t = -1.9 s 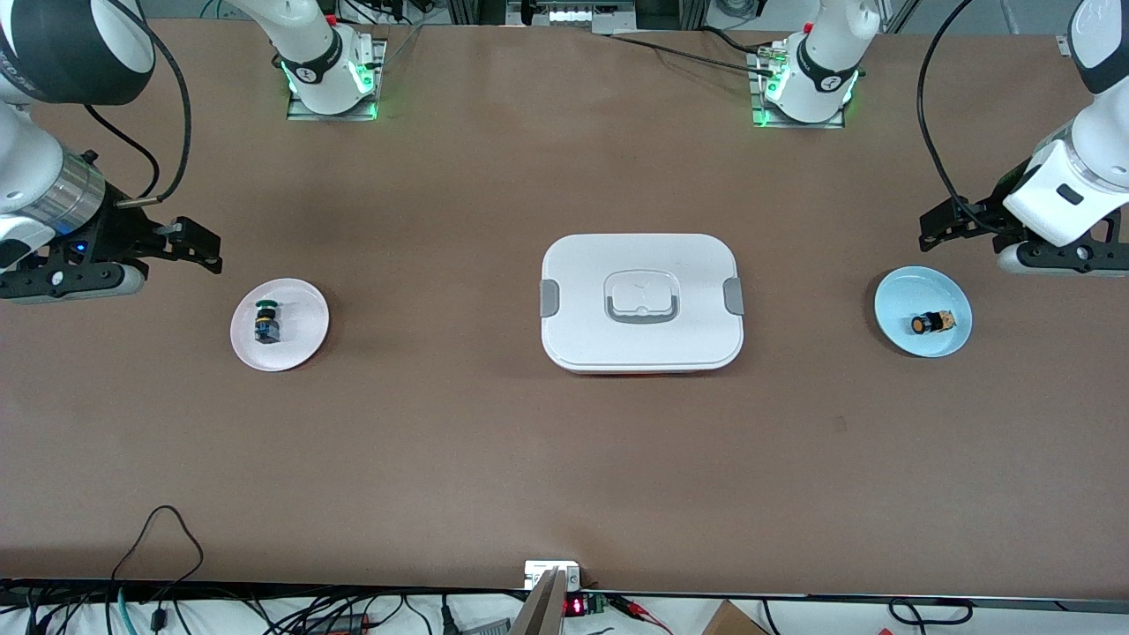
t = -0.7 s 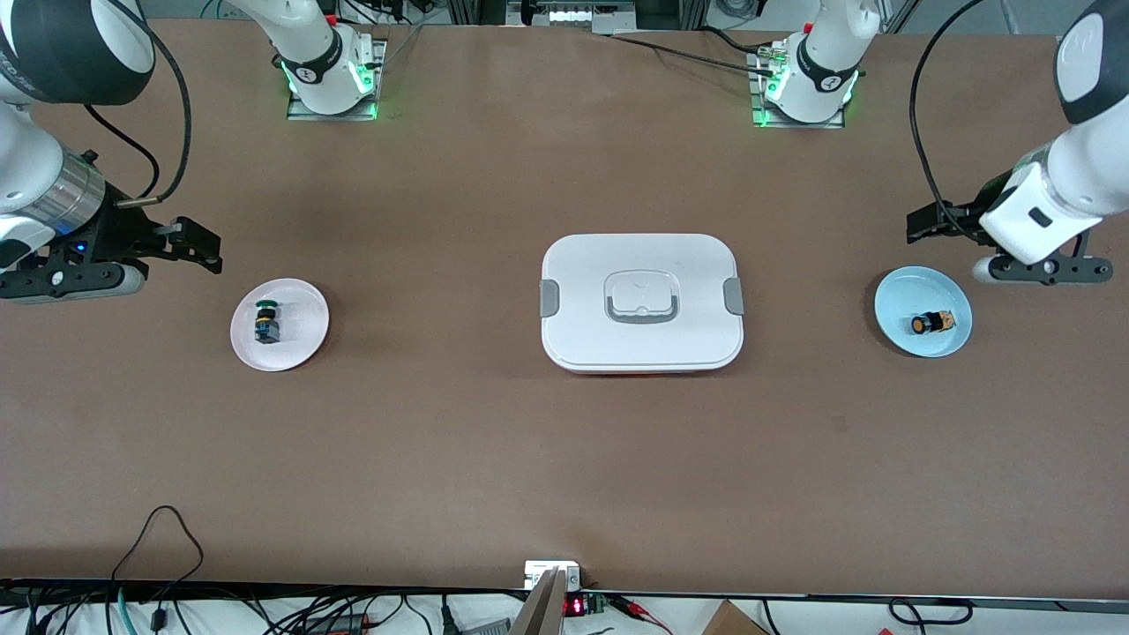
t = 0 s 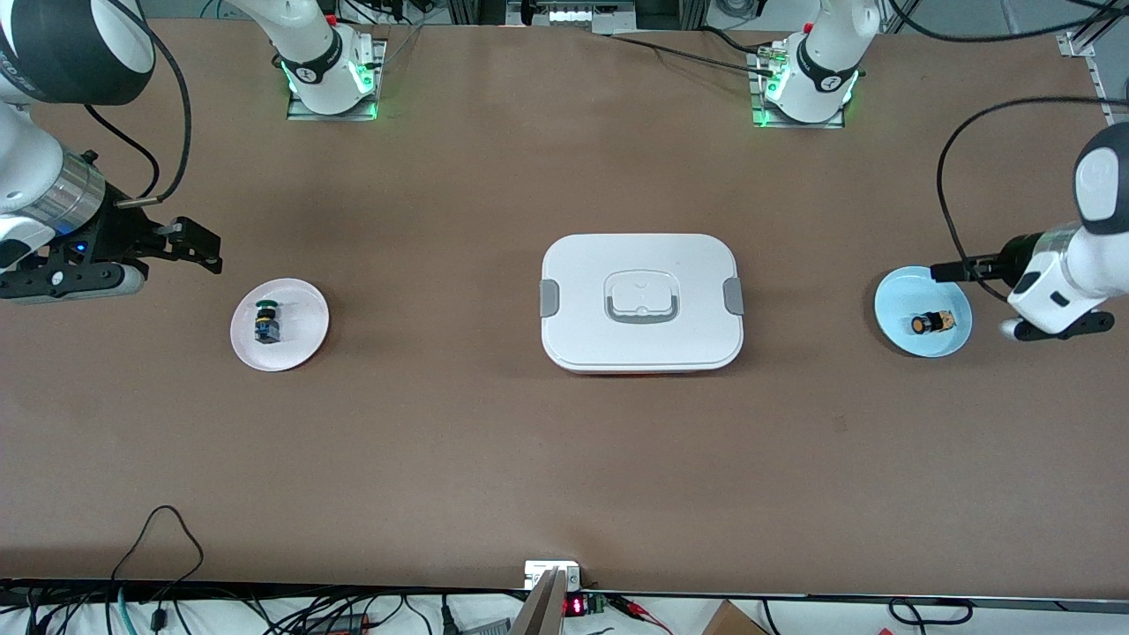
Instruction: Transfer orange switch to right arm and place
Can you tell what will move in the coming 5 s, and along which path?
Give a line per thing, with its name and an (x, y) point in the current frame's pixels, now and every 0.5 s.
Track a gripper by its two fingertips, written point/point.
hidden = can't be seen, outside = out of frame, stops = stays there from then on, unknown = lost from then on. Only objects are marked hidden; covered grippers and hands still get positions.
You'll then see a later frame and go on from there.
orange and black switch: (933, 321) (933, 321) (933, 321) (932, 321) (930, 321) (924, 317) (916, 312) (889, 306) (812, 296) (706, 309) (613, 313)
robot's left gripper: (934, 273)/(989, 266) (933, 307)/(982, 301) (924, 321)/(969, 316) (917, 321)/(959, 317) (913, 319)/(945, 316) (917, 322)/(949, 319) (925, 312)/(958, 314) (882, 297)/(900, 302) (808, 284)/(813, 300) (706, 288)/(697, 315) (605, 295)/(598, 334)
robot's right gripper: (148, 274)/(216, 268) (149, 274)/(216, 268) (149, 274)/(216, 268) (148, 275)/(216, 269) (149, 275)/(216, 269) (151, 271)/(219, 263) (222, 256)/(281, 241) (340, 255)/(373, 236) (441, 258)/(448, 245) (516, 263)/(518, 259) (526, 275)/(528, 281)

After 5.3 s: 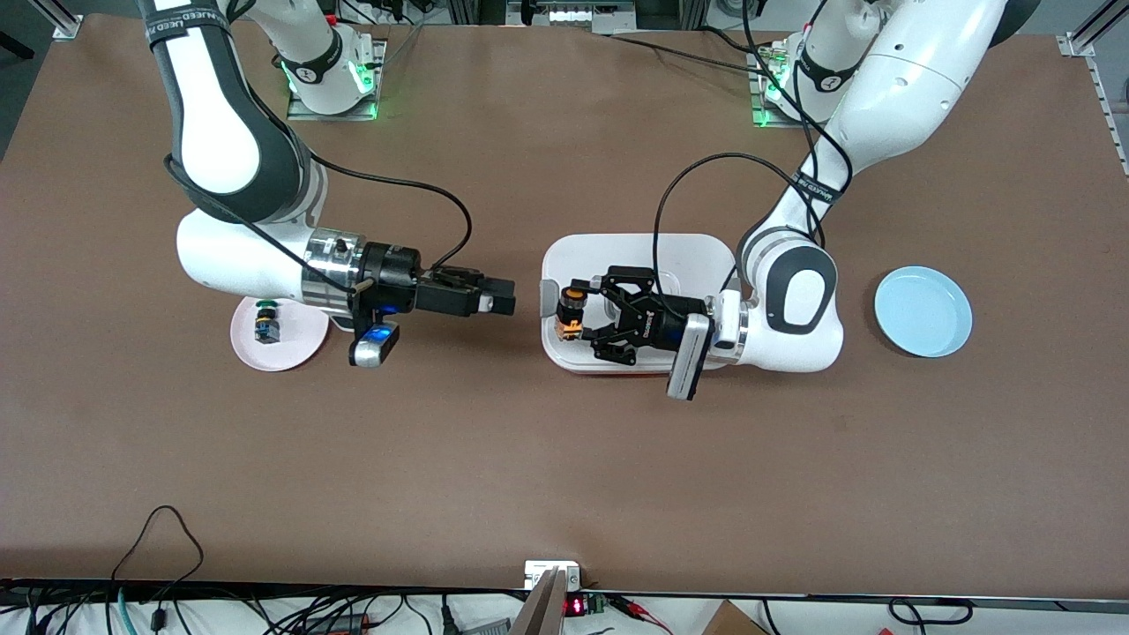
orange and black switch: (570, 312) (559, 307) (552, 303) (545, 300) (546, 299) (547, 298) (547, 298) (533, 302) (478, 312) (402, 324) (327, 336)
robot's left gripper: (570, 288)/(564, 329) (558, 280)/(551, 322) (541, 272)/(534, 315) (542, 273)/(535, 316) (542, 273)/(535, 317) (542, 274)/(535, 317) (552, 274)/(543, 323) (607, 279)/(592, 331) (674, 240)/(673, 284) (759, 228)/(792, 260) (848, 269)/(912, 282)
robot's right gripper: (512, 290)/(514, 306) (489, 303)/(494, 321) (506, 302)/(517, 321) (521, 299)/(533, 321) (544, 296)/(557, 315) (550, 302)/(558, 314) (552, 303)/(559, 314) (546, 308)/(553, 319) (464, 316)/(475, 325) (353, 311)/(372, 313) (294, 339)/(318, 336)

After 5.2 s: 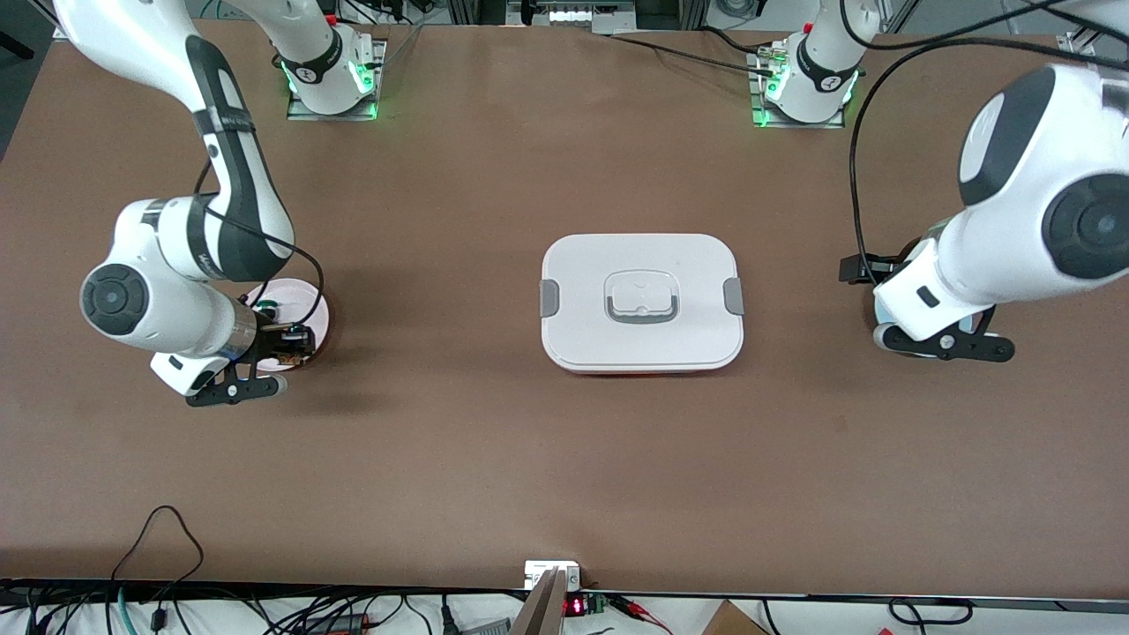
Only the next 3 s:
orange and black switch: (300, 340) (291, 330) (296, 315) stops
robot's left gripper: (853, 276)/(923, 283) (907, 288)/(976, 285) (910, 241)/(978, 242) stops
robot's right gripper: (283, 353)/(307, 349) (273, 344)/(295, 341) (285, 323)/(306, 321) (279, 323)/(311, 319) (265, 332)/(314, 324) (197, 306)/(259, 292) (169, 236)/(237, 218)

